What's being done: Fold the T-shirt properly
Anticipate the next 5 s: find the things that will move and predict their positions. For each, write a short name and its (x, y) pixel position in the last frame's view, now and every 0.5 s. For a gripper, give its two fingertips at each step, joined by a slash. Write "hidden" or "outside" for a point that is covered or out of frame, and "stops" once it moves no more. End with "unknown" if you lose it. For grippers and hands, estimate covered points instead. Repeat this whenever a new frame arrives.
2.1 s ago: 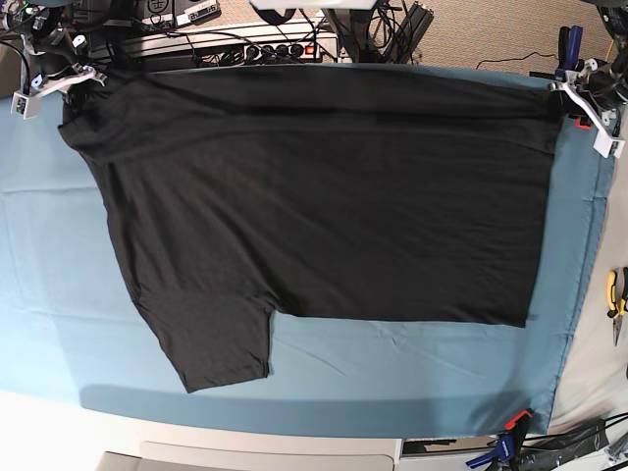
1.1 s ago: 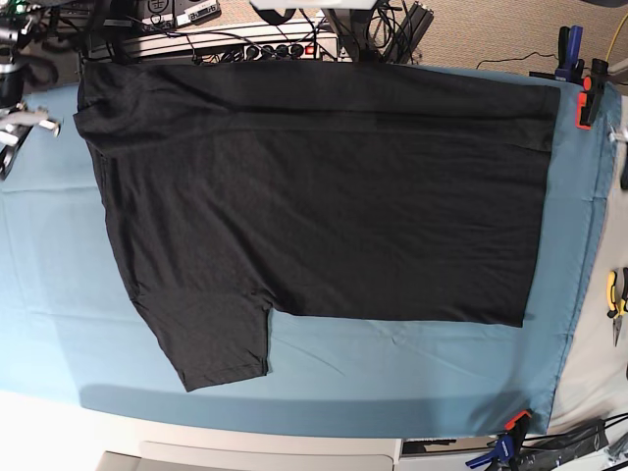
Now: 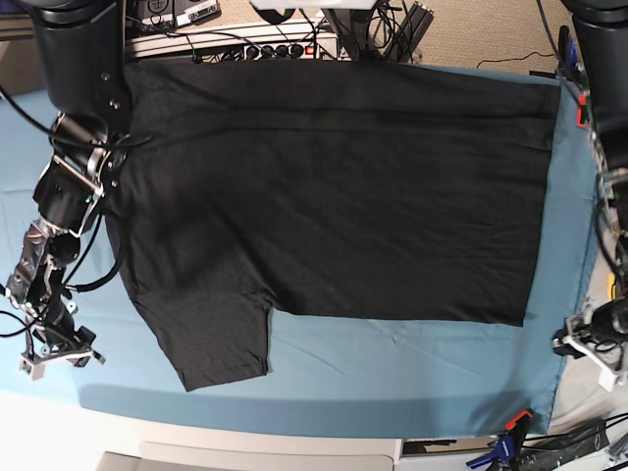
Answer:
robot's left gripper: (573, 345)/(559, 350) (549, 326)/(534, 330) (543, 294)/(530, 299) (538, 292)/(525, 299) (524, 295)/(516, 299) (518, 296)/(517, 296) (517, 296)/(516, 296) stops
robot's right gripper: (93, 357)/(81, 348) (111, 329)/(96, 326) (113, 329)/(97, 327) (113, 328)/(98, 326) (113, 328)/(97, 326) (108, 332)/(93, 331) (114, 332)/(88, 323) (136, 312)/(117, 296) (156, 313)/(137, 297) (158, 310)/(144, 300) (145, 292)/(143, 291)

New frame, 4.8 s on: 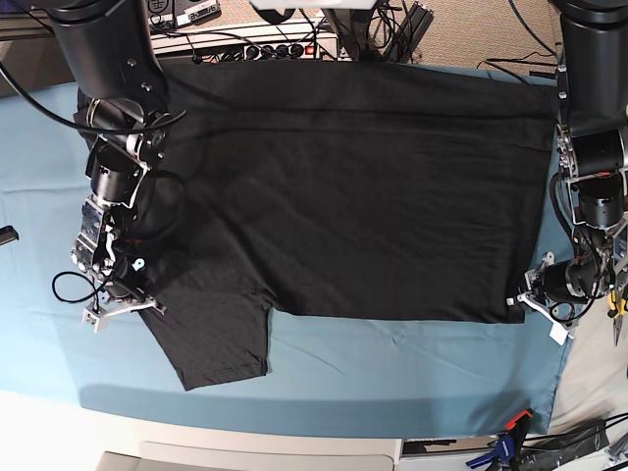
black T-shirt: (309, 199) (309, 198) (310, 196) (310, 192) (312, 183) (311, 174) (309, 167) (307, 159) (303, 153) stops
robot's left gripper: (515, 298)/(514, 298) (508, 304)/(507, 305) (538, 306)/(537, 306) (536, 291)/(536, 291) (568, 287)/(568, 287) (570, 255)/(569, 256) (568, 245)/(568, 245) (580, 240)/(580, 241) (573, 208)/(572, 209) (574, 204)/(573, 204) (578, 204)/(578, 204)
robot's right gripper: (149, 297)/(147, 296) (137, 290)/(135, 290) (139, 299)/(138, 298) (141, 271)/(140, 270) (127, 259)/(126, 259) (124, 248)/(123, 248) (111, 227)/(110, 227) (110, 211)/(109, 211) (111, 206)/(110, 205) (112, 201)/(111, 201) (113, 197)/(112, 197)

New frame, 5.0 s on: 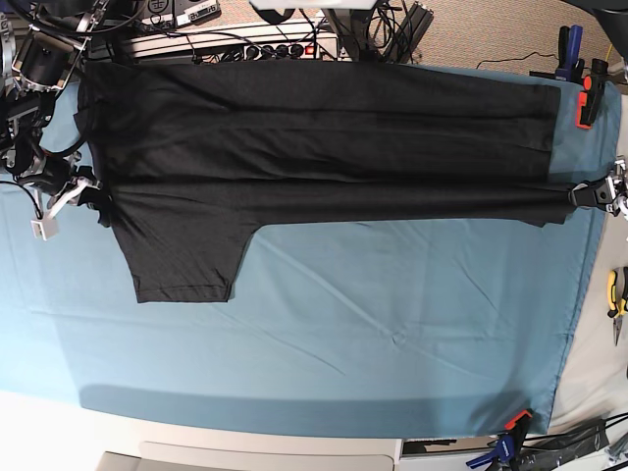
black T-shirt: (303, 151) (303, 151) (303, 151) (303, 149) (303, 142) stops
robot's left gripper: (578, 204)/(578, 204) (578, 204)/(578, 205) (577, 207)/(577, 207) (572, 193)/(571, 193) (572, 195)/(572, 196) (575, 199)/(575, 200) (575, 199)/(575, 199) (574, 190)/(574, 191) (576, 189)/(572, 192) (580, 190)/(570, 196) (581, 214)/(571, 219)
robot's right gripper: (113, 197)/(112, 197) (113, 195)/(112, 195) (115, 195)/(114, 195) (119, 179)/(117, 179) (89, 181)/(87, 181) (89, 170)/(87, 170) (88, 171)/(87, 171) (88, 171)/(87, 171) (88, 172)/(87, 172) (87, 196)/(76, 196) (81, 265)/(61, 260)

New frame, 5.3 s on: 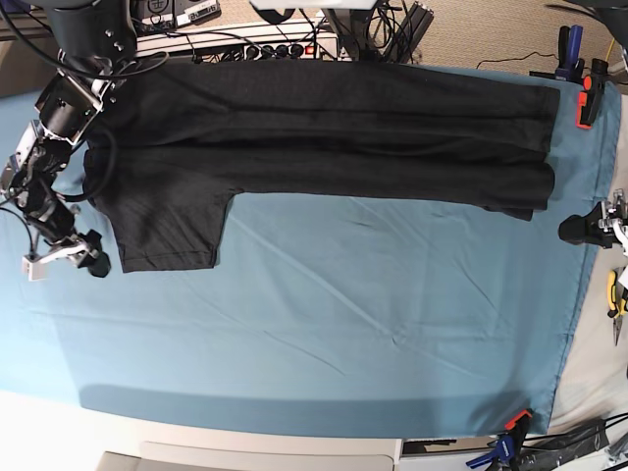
black T-shirt: (302, 138) (303, 138) (303, 138) (307, 137) (313, 134) stops
robot's left gripper: (578, 239)/(567, 239) (577, 244)/(566, 243) (577, 244)/(566, 243) (577, 244)/(566, 243) (577, 244)/(566, 243) (577, 244)/(566, 243) (577, 244)/(566, 243) (577, 244)/(566, 243) (577, 244)/(566, 243) (587, 244)/(575, 243) (566, 206)/(554, 206)
robot's right gripper: (112, 268)/(97, 258) (142, 261)/(127, 250) (143, 244)/(142, 243) (133, 231)/(132, 231) (178, 160)/(177, 160) (190, 103)/(189, 104) (173, 94)/(172, 95) (159, 93)/(158, 94) (174, 88)/(158, 100) (226, 87)/(214, 102) (232, 105)/(218, 119)

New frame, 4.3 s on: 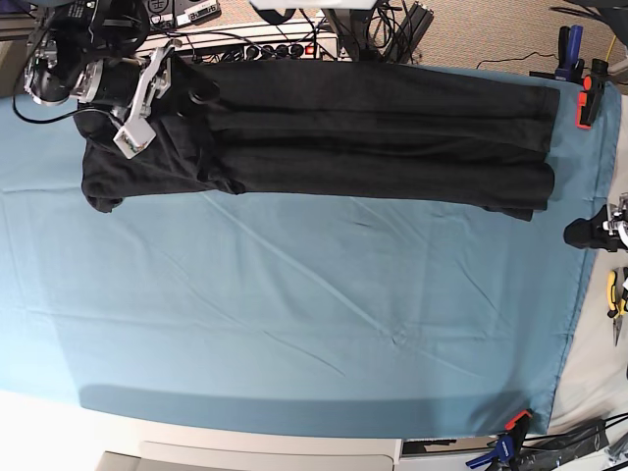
robot's left gripper: (584, 244)/(572, 243) (570, 228)/(558, 227) (598, 190)/(581, 189) (574, 166)/(558, 167) (557, 171)/(542, 174) (556, 165)/(542, 169) (555, 166)/(541, 168) (548, 169)/(532, 166) (533, 178)/(518, 176) (530, 165)/(515, 165) (522, 153)/(521, 152)
robot's right gripper: (218, 84)/(206, 99) (236, 104)/(224, 120) (231, 105)/(217, 119) (220, 103)/(205, 117) (220, 103)/(205, 117) (220, 103)/(205, 117) (220, 103)/(205, 117) (220, 105)/(205, 119) (214, 115)/(198, 128) stops

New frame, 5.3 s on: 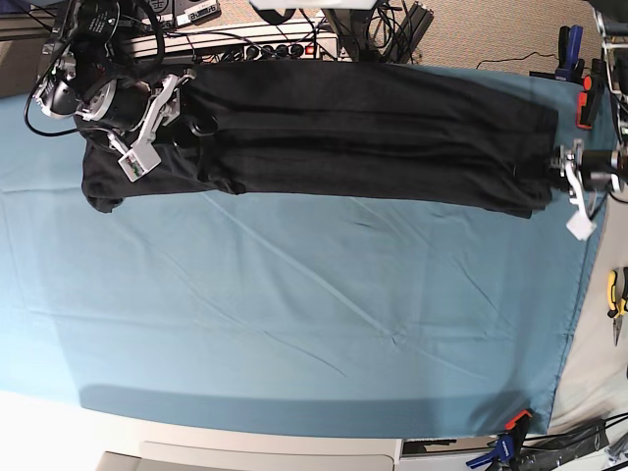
black T-shirt: (314, 132) (314, 132) (299, 132) (269, 130) (252, 130) (243, 130) (241, 130) (238, 130) (234, 130) (230, 130) (228, 130)
robot's left gripper: (523, 178)/(522, 178) (523, 180)/(522, 179) (474, 165)/(473, 163) (403, 131)/(402, 128) (321, 125)/(320, 122) (295, 144)/(294, 141) (271, 143)/(270, 140) (270, 143)/(269, 140) (257, 144)/(255, 142) (242, 130)/(241, 127) (231, 143)/(229, 141)
robot's right gripper: (214, 118)/(198, 131) (245, 142)/(229, 153) (177, 182)/(158, 188) (78, 161)/(59, 162) stops

